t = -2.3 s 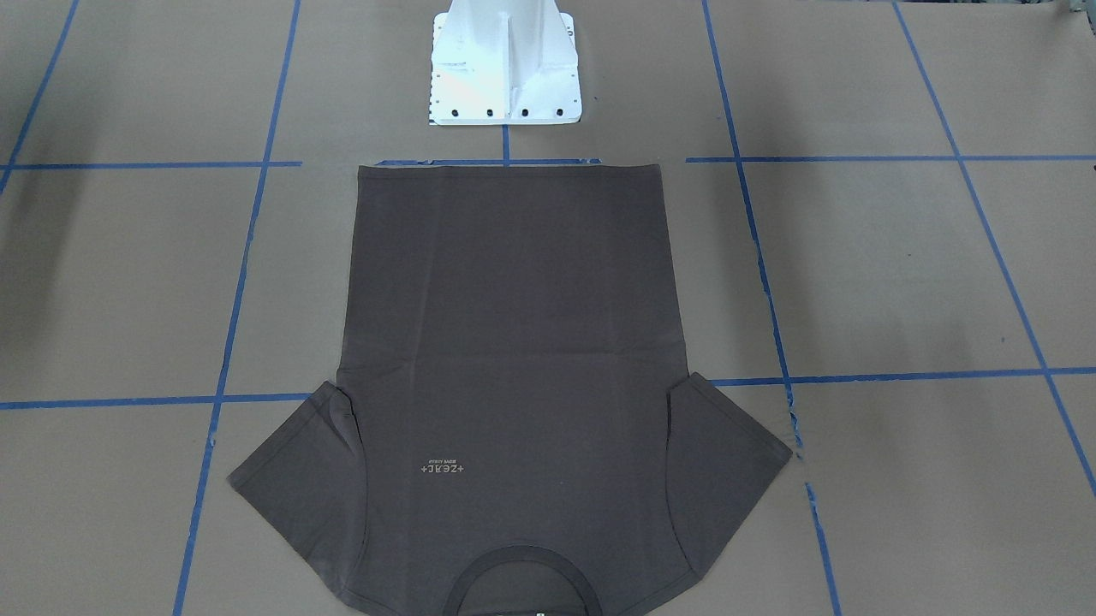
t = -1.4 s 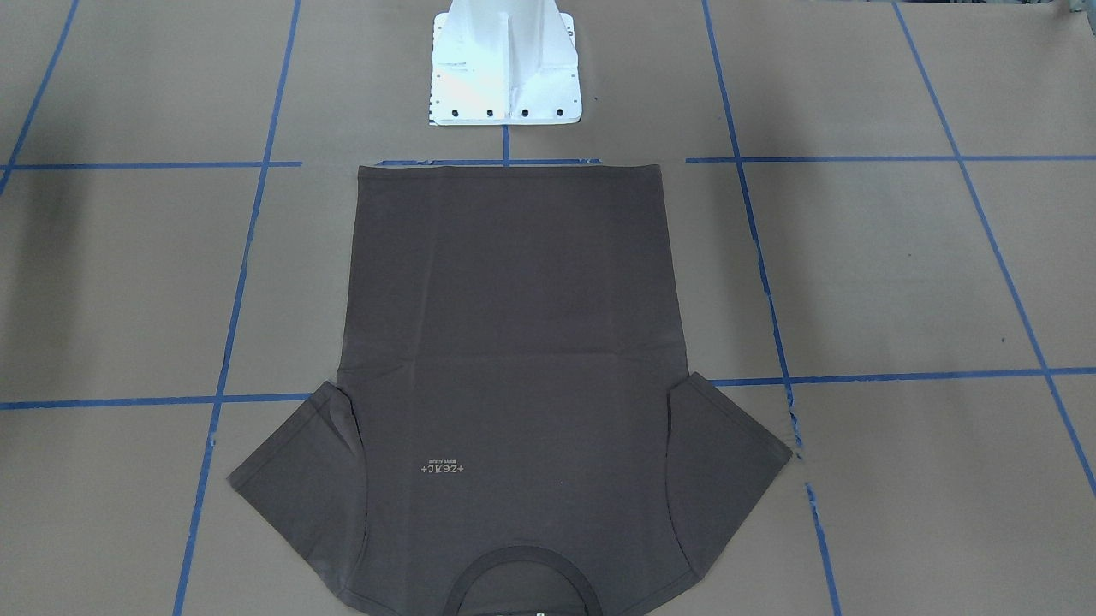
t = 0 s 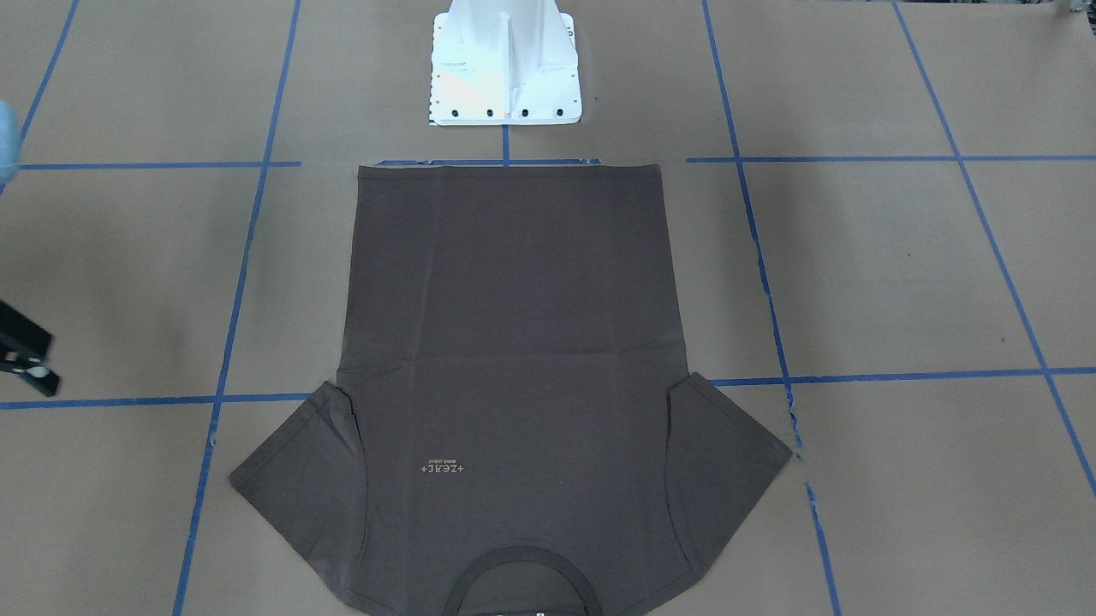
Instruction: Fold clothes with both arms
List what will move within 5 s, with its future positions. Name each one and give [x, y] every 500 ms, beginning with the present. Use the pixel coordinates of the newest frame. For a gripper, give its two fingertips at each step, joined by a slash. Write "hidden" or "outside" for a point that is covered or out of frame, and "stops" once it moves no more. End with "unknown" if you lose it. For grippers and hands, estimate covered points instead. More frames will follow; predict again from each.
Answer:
robot's right gripper: [48, 390]/outside [239, 469]/[164, 483] [272, 484]/[212, 495] [271, 484]/[217, 492] [271, 481]/[218, 489] [270, 480]/[220, 488] [259, 485]/[237, 488] [268, 487]/[266, 487] [351, 471]/[349, 470] [394, 463]/[393, 463] [403, 467]/[401, 466]

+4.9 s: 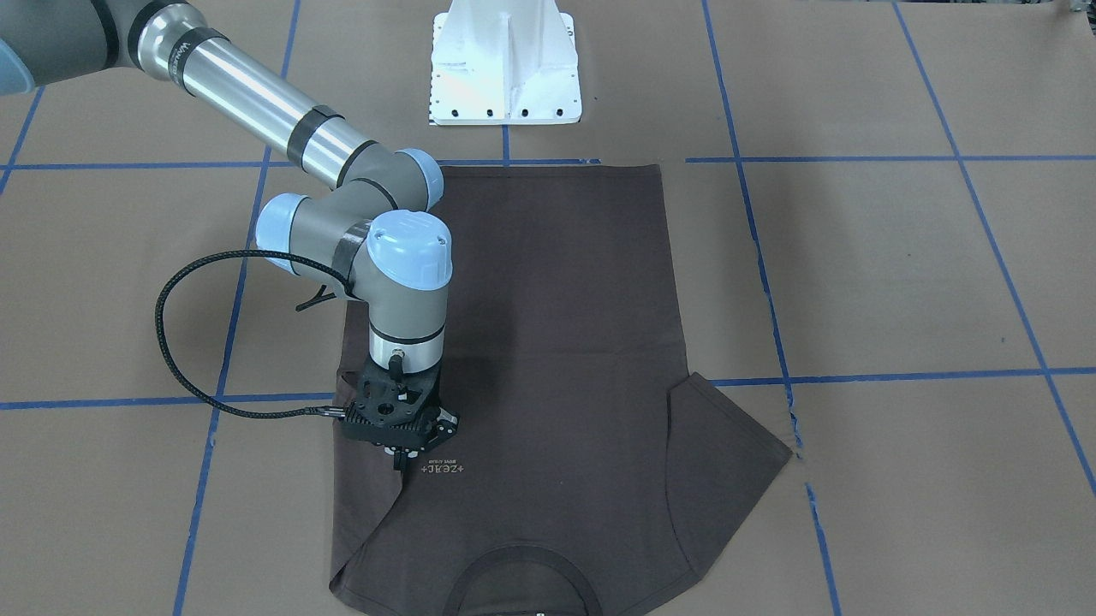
robot's left gripper: outside outside outside [1054, 338]/[976, 305] [877, 396]/[822, 387] [824, 446]/[794, 446] [805, 458]/[775, 460] [796, 455]/[767, 457] [793, 456]/[768, 457] [773, 455]/[772, 455] [737, 460]/[737, 460]
robot's right gripper: [402, 466]/[401, 466] [406, 471]/[403, 471] [415, 485]/[355, 477] [270, 463]/[185, 473] [116, 430]/[26, 453] [98, 426]/[9, 450] stops

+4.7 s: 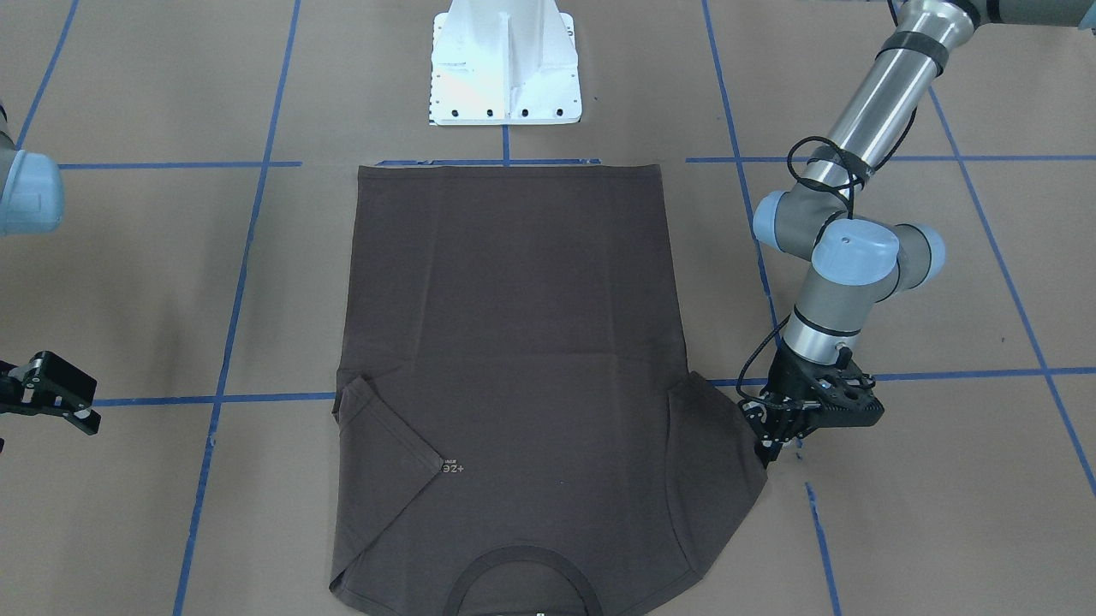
robot's left gripper: [766, 456]/[765, 456] [720, 458]/[719, 458] [661, 444]/[660, 444] [643, 437]/[642, 437] [648, 439]/[623, 443] [689, 398]/[624, 394] [693, 313]/[632, 302] [681, 232]/[627, 222] [667, 188]/[630, 186] [662, 180]/[636, 181] [667, 177]/[642, 178]
robot's right gripper: [94, 428]/[5, 451] [94, 428]/[5, 451] [93, 428]/[5, 451] [93, 428]/[4, 450] [94, 426]/[6, 448] [189, 385]/[110, 400] [314, 270]/[249, 277] [338, 191]/[281, 194] [353, 162]/[299, 164] stops

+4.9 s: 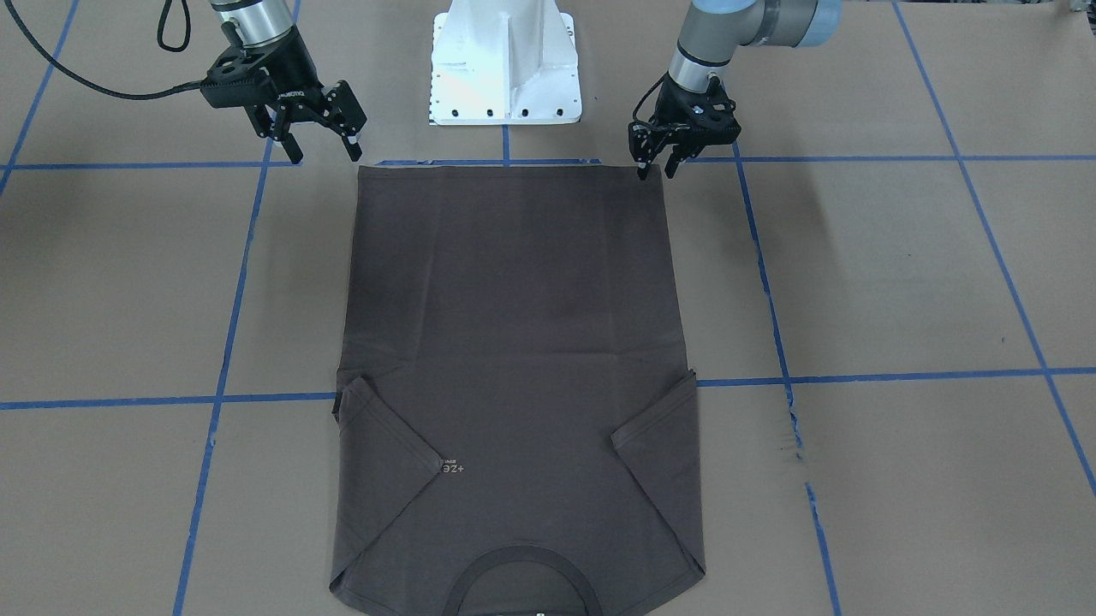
robot's left gripper: [666, 177]/[641, 179] [668, 175]/[643, 177] [667, 174]/[642, 176] [664, 173]/[641, 175] [653, 174]/[650, 175] [650, 173]/[649, 173] [645, 172]/[644, 172] stops
robot's right gripper: [356, 161]/[302, 163] [356, 161]/[302, 163] [356, 161]/[302, 163] [356, 162]/[301, 164] [356, 161]/[302, 164] [362, 162]/[310, 163] [372, 175]/[329, 171] [383, 182]/[347, 176] stops

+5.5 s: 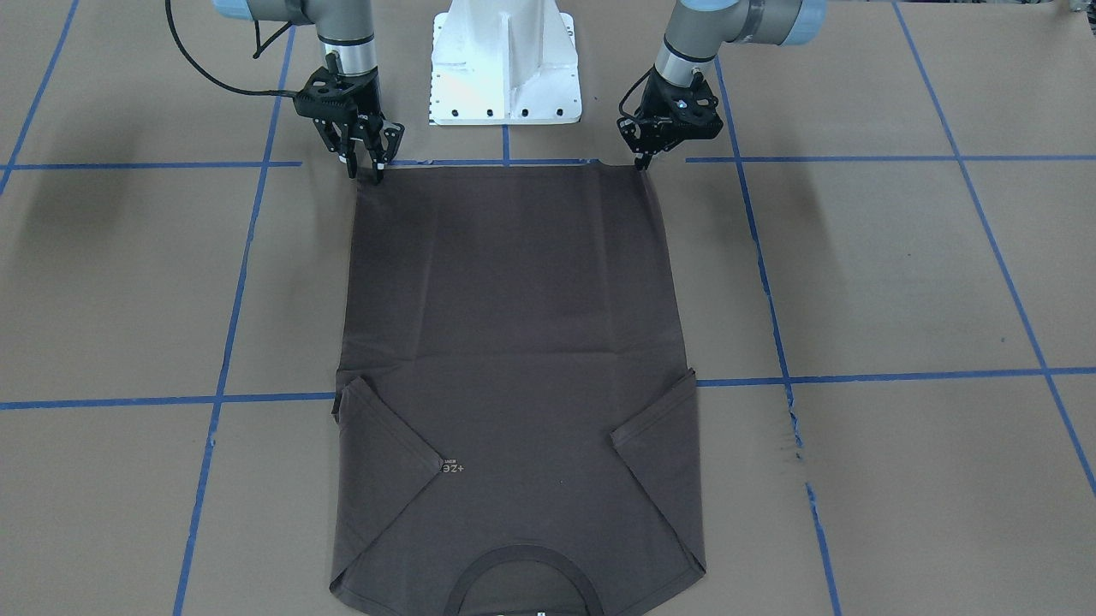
dark brown T-shirt: [514, 399] [514, 399] [514, 395] [515, 384] [517, 363] [520, 327] [524, 308] [529, 333] [534, 359] [536, 371] [536, 371]
robot's left gripper: [640, 169]/[639, 169] [640, 169]/[639, 169] [640, 169]/[639, 169] [634, 162]/[633, 162] [627, 59]/[626, 59] [642, 47]/[641, 47] [705, 146]/[704, 146] [726, 257]/[725, 257] [729, 350]/[728, 351] [723, 409]/[722, 409] [725, 414]/[716, 414]
robot's right gripper: [380, 182]/[355, 177] [379, 182]/[358, 178] [373, 179]/[368, 178] [369, 175]/[368, 175] [349, 97]/[347, 96] [349, 72]/[347, 72] [326, 148]/[323, 147] [318, 301]/[315, 300] [353, 432]/[351, 431] [360, 468]/[358, 468] [367, 463]/[356, 460]

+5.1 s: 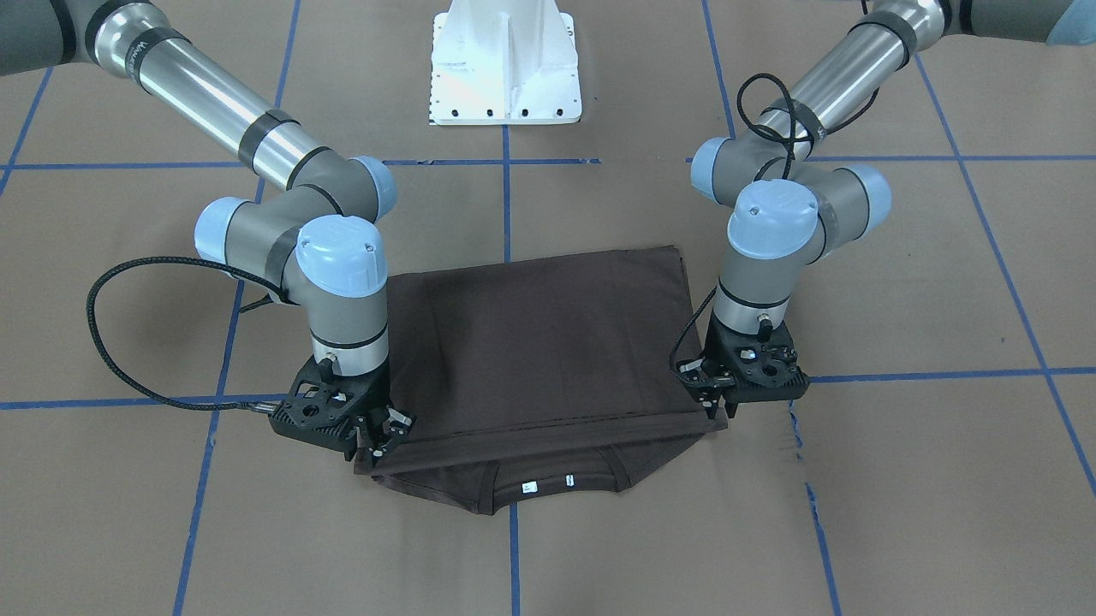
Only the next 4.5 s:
dark brown T-shirt: [536, 371] [536, 371] [536, 371] [536, 371] [536, 371] [559, 377] [586, 384] [612, 391] [636, 415] [661, 440]
robot's left gripper: [726, 413]/[713, 413] [734, 353]/[675, 349] [691, 266]/[648, 265] [679, 256]/[656, 257] [681, 255]/[657, 256] [668, 253]/[658, 253] [674, 258]/[673, 258] [784, 348]/[783, 348] [848, 504]/[847, 504] [895, 523]/[863, 522]
robot's right gripper: [370, 462]/[354, 458] [383, 428]/[317, 425] [379, 417]/[309, 416] [377, 417]/[308, 415] [376, 417]/[306, 415] [374, 417]/[305, 415] [372, 418]/[303, 416] [373, 418]/[303, 416] [374, 417]/[305, 416] [396, 410]/[327, 408]

